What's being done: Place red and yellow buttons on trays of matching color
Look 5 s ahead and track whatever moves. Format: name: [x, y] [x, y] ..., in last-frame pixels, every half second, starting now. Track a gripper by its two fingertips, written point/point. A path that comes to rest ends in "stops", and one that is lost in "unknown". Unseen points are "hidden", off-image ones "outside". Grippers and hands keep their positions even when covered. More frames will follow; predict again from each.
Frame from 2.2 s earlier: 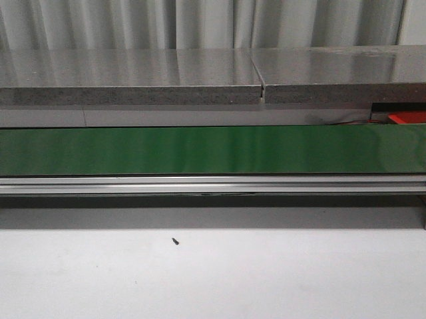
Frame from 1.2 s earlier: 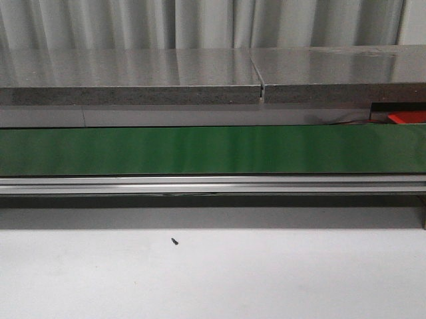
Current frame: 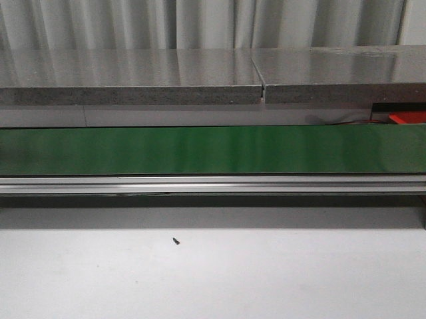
red push button: hidden hidden hidden hidden hidden [26, 127] [41, 127] [60, 126] [78, 126] [97, 126] [117, 126]

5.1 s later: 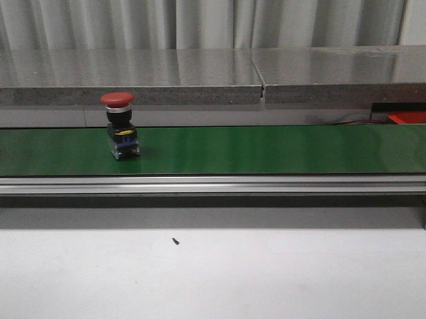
red push button: [121, 126] [142, 126] [162, 126] [180, 125] [196, 125] [213, 125] [231, 124] [251, 124] [259, 122] [310, 76] [404, 67]
yellow push button: hidden hidden [3, 128] [15, 128] [30, 128] [46, 128] [64, 127] [83, 127] [102, 127] [121, 127] [142, 126]
robot's right gripper: outside outside outside outside outside [418, 9]/outside [300, 68]/[338, 61] [242, 104]/[276, 102] [247, 122]/[268, 119] [285, 76]/[307, 75] [399, 63]/[423, 62]

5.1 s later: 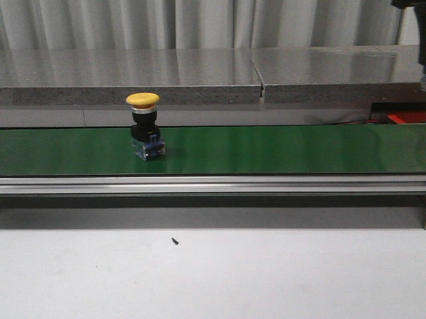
yellow push button: [146, 126] [164, 126] [183, 126] [200, 126] [217, 126] [236, 125] [253, 125] [269, 125] [282, 121] [291, 110] [416, 106]
robot's right gripper: outside outside outside outside outside outside [381, 40]/[415, 38] [304, 87]/[331, 81] [276, 118]/[300, 110] [279, 106]/[297, 101] [400, 91]/[424, 89]

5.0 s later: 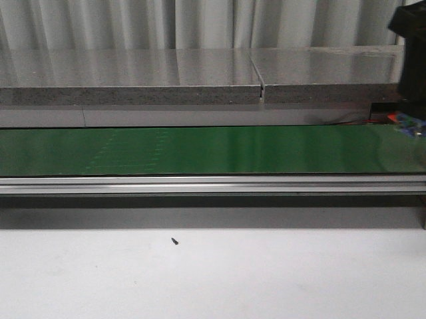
robot's right gripper: [400, 91]/[424, 89] outside outside outside outside outside outside outside stops

